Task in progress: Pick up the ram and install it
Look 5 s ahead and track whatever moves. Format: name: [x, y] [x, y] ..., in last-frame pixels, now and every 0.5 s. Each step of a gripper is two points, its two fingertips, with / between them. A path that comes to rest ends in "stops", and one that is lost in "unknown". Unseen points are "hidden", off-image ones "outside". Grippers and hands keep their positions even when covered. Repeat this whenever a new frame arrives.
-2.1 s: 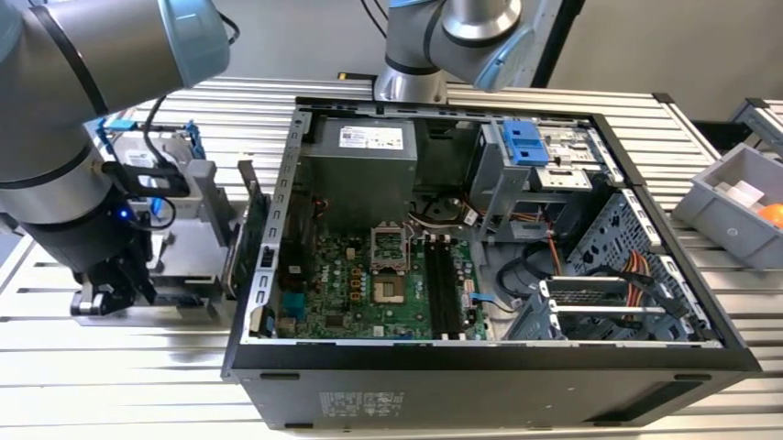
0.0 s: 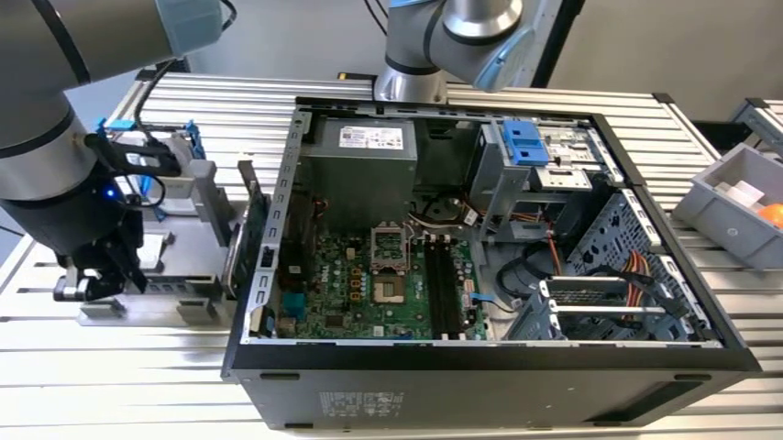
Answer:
RAM stick: [127, 287] [124, 284] [122, 281] [120, 279] [118, 277] [116, 274] [113, 271] [111, 268] [108, 265] [106, 261] [103, 258]
gripper: [135, 287]/[135, 287] [133, 284]/[133, 284] [130, 280]/[130, 280] [128, 278]/[128, 278] [126, 275]/[126, 275] [124, 272]/[124, 272] [122, 269]/[122, 269] [120, 266]/[120, 266] [117, 263]/[117, 263] [115, 259]/[115, 259] [112, 256]/[112, 256]

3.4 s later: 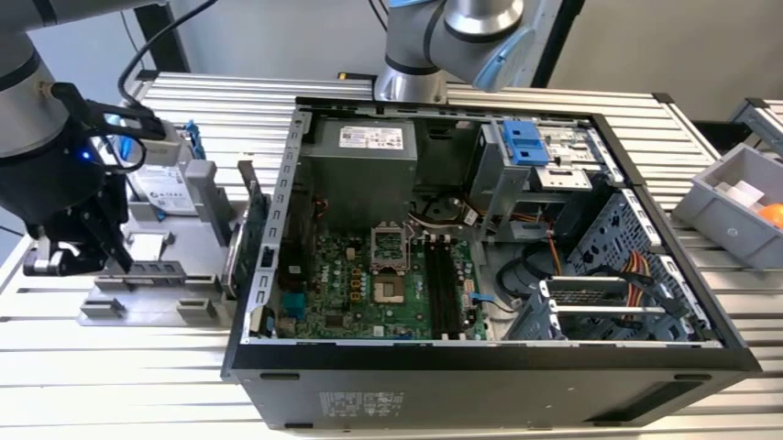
RAM stick: [111, 269] [109, 265] [106, 262] [103, 258] [101, 254] [98, 250] [95, 246] [92, 242] [89, 238] [87, 234] [84, 229]
gripper: [120, 267]/[120, 267] [118, 263]/[118, 263] [115, 260]/[115, 260] [112, 256]/[112, 256] [110, 253]/[110, 253] [107, 249]/[107, 249] [104, 245]/[104, 245] [101, 241]/[101, 241] [98, 237]/[98, 237] [94, 232]/[94, 232] [90, 227]/[90, 227]

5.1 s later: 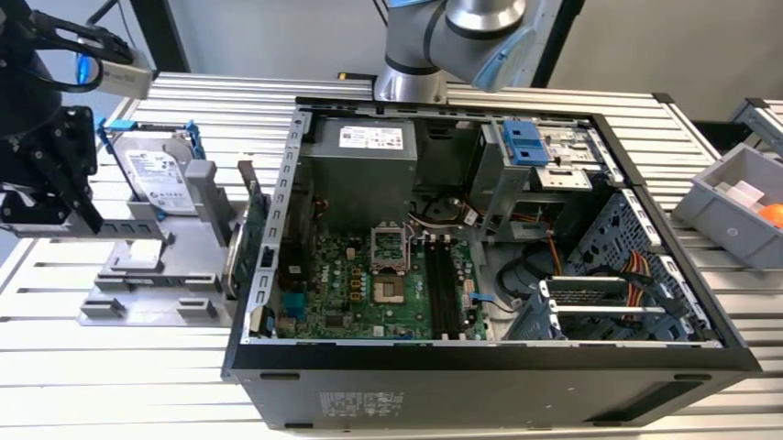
RAM stick: [83, 229] [80, 225] [78, 221] [75, 217] [72, 213] [70, 211] [68, 207] [69, 207] [73, 207] [82, 207] [92, 207]
gripper: [90, 226]/[90, 226] [87, 222]/[87, 222] [84, 218]/[84, 218] [81, 215]/[81, 215] [79, 211]/[79, 211] [75, 207]/[75, 207] [72, 202]/[72, 202] [72, 202]/[72, 202] [76, 202]/[76, 202] [85, 202]/[85, 202] [95, 202]/[95, 202]

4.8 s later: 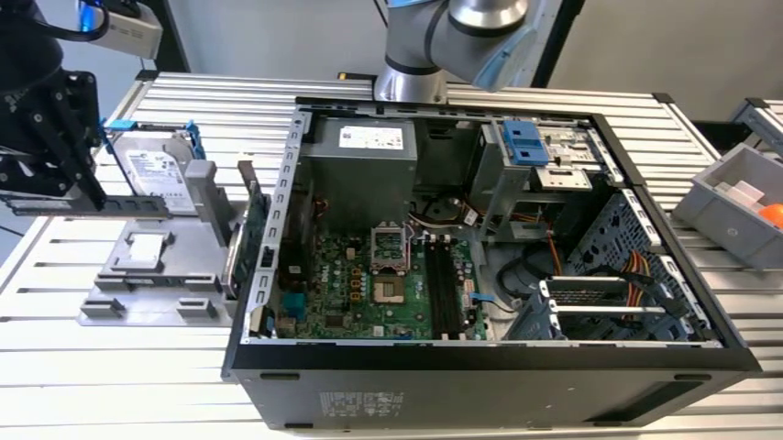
RAM stick: [87, 207] [99, 207] [111, 207] [122, 207] [134, 207] [146, 207] [158, 207] [169, 207] [181, 207] [191, 207] [202, 207]
gripper: [91, 202]/[91, 202] [103, 203]/[103, 203] [116, 203]/[116, 203] [129, 203]/[129, 203] [141, 203]/[141, 203] [154, 203]/[154, 203] [166, 203]/[166, 203] [178, 204]/[178, 204] [191, 204]/[191, 204] [202, 204]/[202, 204] [213, 204]/[213, 204]

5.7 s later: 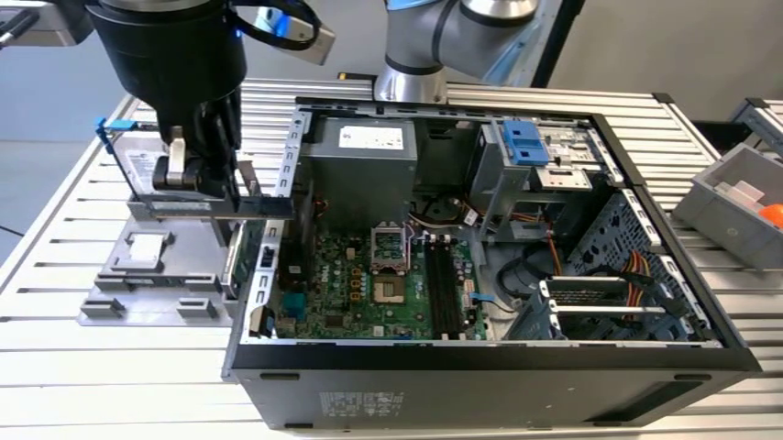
RAM stick: [218, 208] [231, 208] [242, 208] [253, 208] [264, 208] [276, 208] [287, 208] [298, 208] [310, 208] [322, 208] [334, 208]
gripper: [228, 204]/[228, 204] [240, 205]/[240, 205] [251, 205]/[251, 205] [262, 205]/[262, 205] [272, 205]/[272, 205] [283, 205]/[283, 205] [293, 205]/[293, 205] [305, 206]/[305, 206] [316, 206]/[316, 206] [329, 206]/[329, 206] [341, 206]/[341, 206]

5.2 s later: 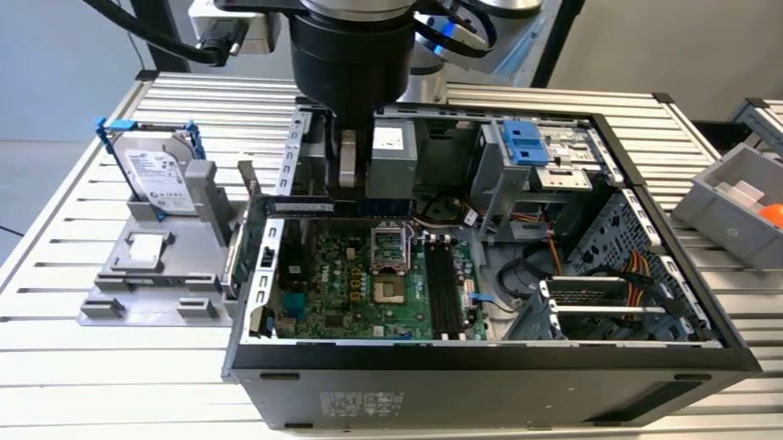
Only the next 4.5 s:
RAM stick: [339, 208] [351, 208] [363, 208] [376, 208] [388, 208] [401, 208] [418, 208] [431, 208] [444, 209] [456, 209]
gripper: [346, 206]/[346, 206] [358, 206]/[358, 206] [370, 207]/[370, 207] [382, 207]/[382, 207] [393, 207]/[393, 207] [406, 207]/[406, 207] [420, 207]/[420, 207] [435, 207]/[435, 207] [446, 208]/[446, 208] [458, 208]/[458, 208]

